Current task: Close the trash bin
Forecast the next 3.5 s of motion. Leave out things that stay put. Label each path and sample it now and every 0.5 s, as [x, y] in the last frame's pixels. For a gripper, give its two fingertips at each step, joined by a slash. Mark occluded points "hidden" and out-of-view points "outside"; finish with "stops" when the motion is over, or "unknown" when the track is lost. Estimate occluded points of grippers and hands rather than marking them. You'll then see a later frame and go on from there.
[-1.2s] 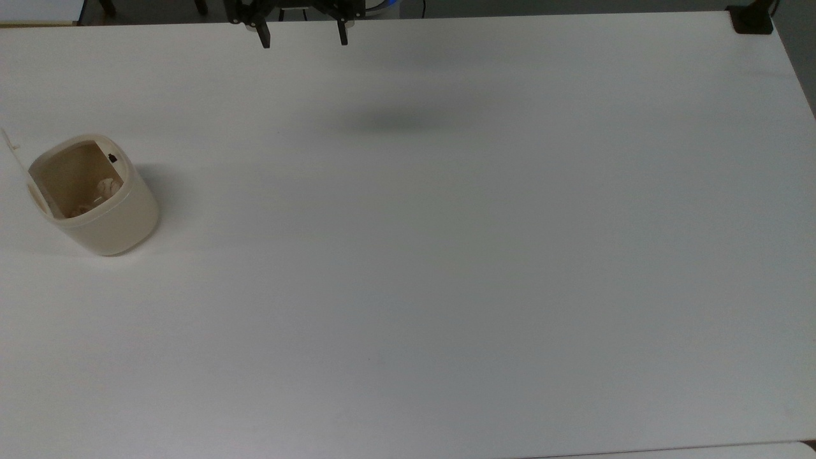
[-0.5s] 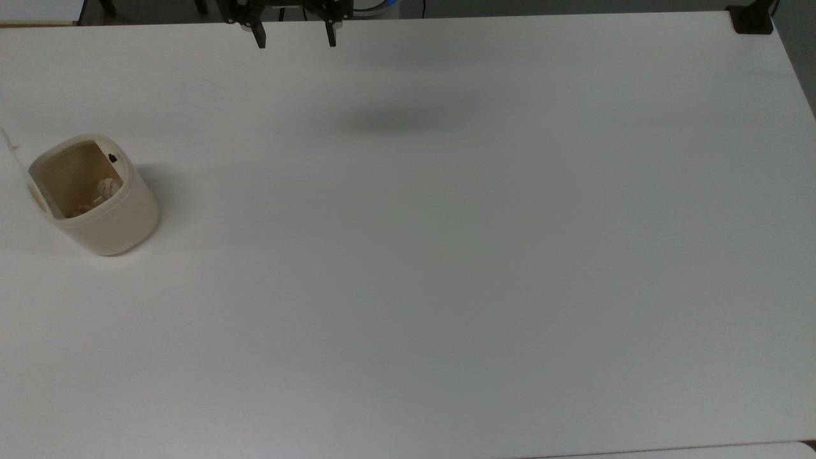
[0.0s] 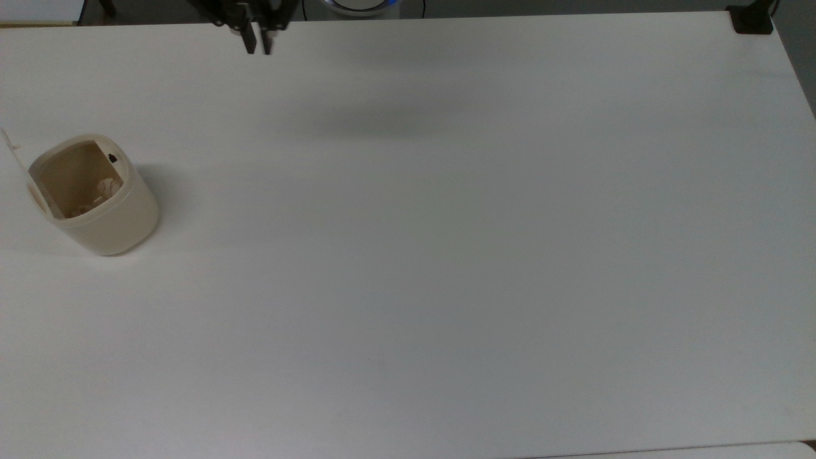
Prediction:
cream trash bin lid: [32, 176] [32, 176] [32, 176] [32, 176] [40, 176] [64, 178] [78, 178] [78, 180]
black robot gripper: [251, 54]/[268, 54] [148, 73]/[153, 70] [68, 91]/[71, 88] outside outside [65, 167]/[63, 164] [89, 175]/[87, 171] [84, 174]/[82, 170]

